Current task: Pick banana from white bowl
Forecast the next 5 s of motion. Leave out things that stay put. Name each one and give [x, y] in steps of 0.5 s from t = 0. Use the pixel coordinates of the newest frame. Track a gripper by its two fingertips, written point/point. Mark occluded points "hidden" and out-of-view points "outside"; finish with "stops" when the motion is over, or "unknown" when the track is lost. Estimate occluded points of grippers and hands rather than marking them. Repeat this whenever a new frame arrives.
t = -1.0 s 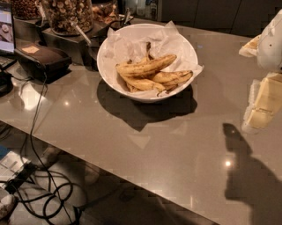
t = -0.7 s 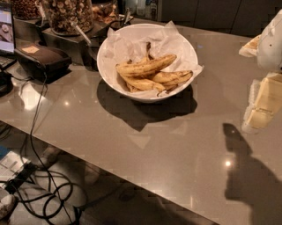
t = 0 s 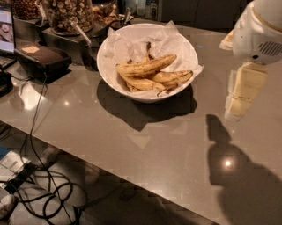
white robot gripper with beige fingers: [232, 118]/[221, 46] [217, 112]/[202, 44] [210, 109]/[193, 42] [190, 92]/[172, 27] [177, 79]/[158, 19] [167, 73]/[149, 17] [156, 72]/[145, 23] [150, 69]/[142, 33] [144, 65]/[139, 42] [144, 71]/[140, 49] [145, 77]/[141, 57]

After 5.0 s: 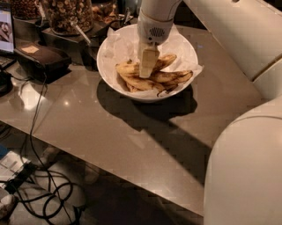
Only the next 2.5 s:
spotted yellow banana: [146, 66] [147, 66] [148, 66] [153, 67] [156, 65] [159, 65]
white robot gripper with beige fingers: [145, 77]/[141, 57] [146, 77]/[143, 59] [147, 77]/[145, 62] [151, 79]/[149, 63] [154, 78]/[152, 61] [157, 78]/[155, 61]

